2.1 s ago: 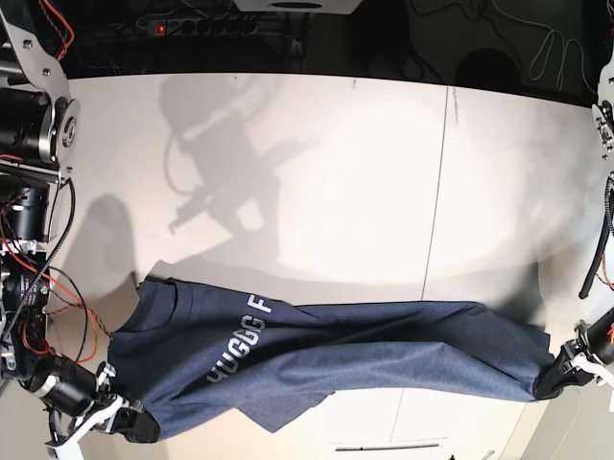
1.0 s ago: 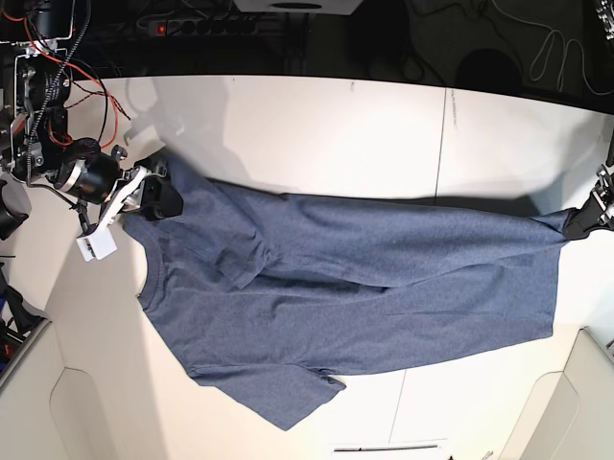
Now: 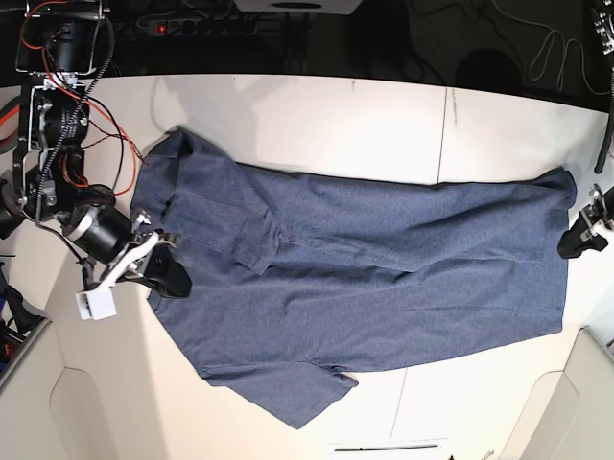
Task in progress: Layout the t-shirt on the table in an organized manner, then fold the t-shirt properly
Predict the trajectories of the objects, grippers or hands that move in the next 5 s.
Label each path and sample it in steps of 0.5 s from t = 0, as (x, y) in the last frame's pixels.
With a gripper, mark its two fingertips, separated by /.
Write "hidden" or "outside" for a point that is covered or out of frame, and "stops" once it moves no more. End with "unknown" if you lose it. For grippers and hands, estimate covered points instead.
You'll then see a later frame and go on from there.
blue t-shirt: (336, 271) (328, 271) (308, 270) (302, 269) (302, 269) (304, 272) (310, 280) stops
robot's left gripper: (572, 248)/(564, 254) (522, 267)/(522, 267) (486, 281)/(485, 281) (447, 343)/(446, 343) (519, 289)/(519, 289) (487, 256)/(487, 255) (518, 302)/(518, 302) (519, 316)/(518, 316) (504, 313)/(504, 313) (504, 307)/(494, 306) (494, 311)/(483, 309)
robot's right gripper: (179, 292)/(179, 292) (193, 270)/(193, 270) (147, 257)/(147, 257) (130, 258)/(130, 258) (135, 259)/(134, 258) (136, 258)/(135, 258) (160, 258)/(159, 258) (169, 311)/(148, 308) (165, 283)/(146, 280) (119, 209)/(101, 199) (147, 207)/(130, 197)

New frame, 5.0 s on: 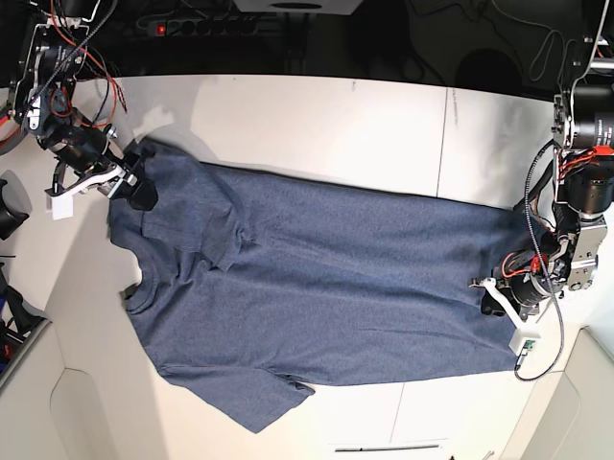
robot's left gripper: (493, 311)/(483, 310) (494, 311)/(483, 310) (493, 302)/(483, 301) (492, 300)/(482, 298) (492, 300)/(482, 298) (492, 300)/(482, 299) (516, 318)/(506, 318) (519, 311)/(499, 310) (519, 304)/(498, 304) (514, 294)/(494, 294) (517, 319)/(497, 319)
robot's right gripper: (148, 208)/(131, 198) (180, 216)/(164, 206) (158, 224)/(143, 212) (161, 196)/(147, 185) (171, 200)/(157, 189) (183, 193)/(183, 193) (184, 227)/(183, 227) (182, 232)/(181, 232) stops

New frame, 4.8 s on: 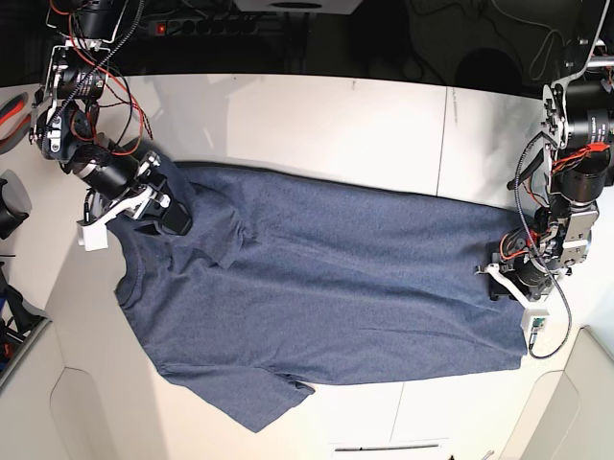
blue t-shirt: (309, 281) (309, 281) (309, 281) (308, 281) (308, 282) (308, 284) (307, 287) (309, 270) (311, 254) (312, 249) (312, 238)
robot's left gripper: (513, 298)/(492, 298) (515, 318)/(494, 317) (514, 299)/(494, 299) (502, 310)/(500, 310) (504, 318)/(502, 318) (509, 306)/(507, 306) (526, 281)/(524, 281) (544, 200)/(542, 200) (549, 155)/(547, 155) (552, 143)/(550, 143) (558, 141)/(546, 140)
robot's right gripper: (181, 232)/(180, 232) (181, 232)/(180, 232) (181, 232)/(180, 232) (181, 232)/(180, 232) (181, 233)/(180, 232) (171, 263)/(170, 263) (170, 227)/(169, 227) (172, 165)/(171, 165) (152, 144)/(152, 144) (145, 138)/(144, 138) (153, 135)/(136, 138)

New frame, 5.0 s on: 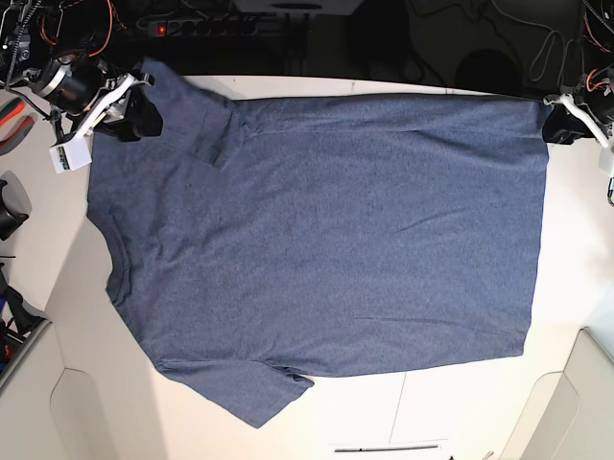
blue t-shirt: (312, 238) (312, 238) (312, 238) (316, 254) (317, 258) (317, 258) (318, 264) stops
robot's left gripper: (558, 141)/(546, 140) (567, 198)/(566, 198) (495, 215)/(495, 215) (495, 258)/(494, 258) (500, 278)/(499, 278) (495, 264)/(495, 264) (496, 262)/(495, 262) (498, 278)/(498, 278) (499, 297)/(485, 298) (554, 297)/(551, 308) (585, 214)/(577, 221)
robot's right gripper: (153, 135)/(136, 138) (104, 210)/(103, 210) (140, 205)/(140, 205) (152, 225)/(152, 224) (146, 276)/(146, 276) (146, 244)/(145, 244) (141, 260)/(140, 260) (144, 269)/(144, 269) (150, 313)/(139, 312) (105, 259)/(92, 259) (64, 215)/(52, 213)

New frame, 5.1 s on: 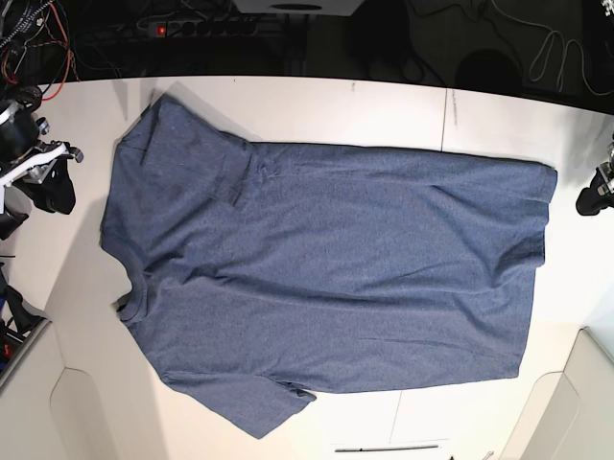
robot's left gripper: (592, 206)/(582, 211) (585, 151)/(573, 153) (587, 157)/(576, 160) (587, 157)/(576, 160) (587, 157)/(576, 160) (587, 157)/(576, 160) (568, 150)/(553, 155) (559, 187)/(541, 189) (536, 195)/(529, 195) (557, 206)/(556, 206) (584, 191)/(583, 192)
robot's right gripper: (66, 212)/(54, 211) (63, 166)/(54, 165) (94, 131)/(79, 124) (114, 132)/(102, 123) (153, 133)/(140, 126) (147, 128)/(145, 127) (147, 129)/(147, 129) (146, 137)/(146, 137) (146, 137)/(146, 136) (146, 136)/(146, 136) (137, 165)/(137, 165)

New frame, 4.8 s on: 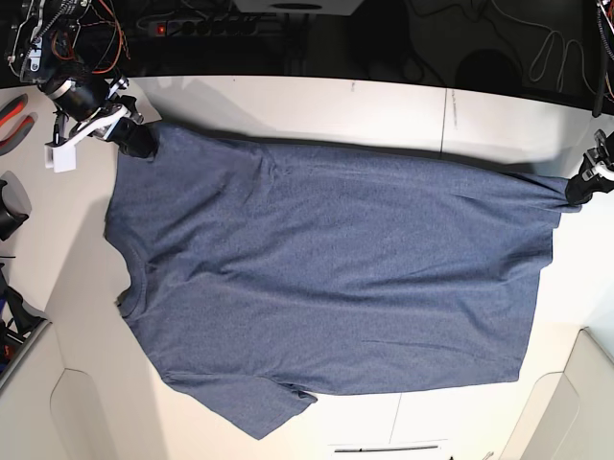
blue t-shirt: (318, 266) (320, 271) (323, 276) (319, 281) (318, 285) (319, 284) (319, 283) (319, 283) (319, 283) (319, 283) (323, 278)
robot's left gripper: (574, 200)/(573, 201) (586, 185)/(585, 185) (609, 233)/(608, 233) (555, 259)/(554, 259) (559, 269)/(557, 269) (561, 259)/(559, 259) (557, 244)/(556, 244) (581, 248)/(565, 250) (592, 264)/(592, 264) (507, 231)/(507, 231) (523, 209)/(522, 209)
robot's right gripper: (143, 153)/(142, 153) (134, 151)/(134, 151) (125, 174)/(125, 174) (116, 220)/(116, 220) (119, 253)/(118, 253) (157, 231)/(157, 231) (151, 229)/(141, 229) (136, 243)/(116, 240) (148, 282)/(148, 282) (162, 221)/(162, 221) (156, 194)/(156, 194)

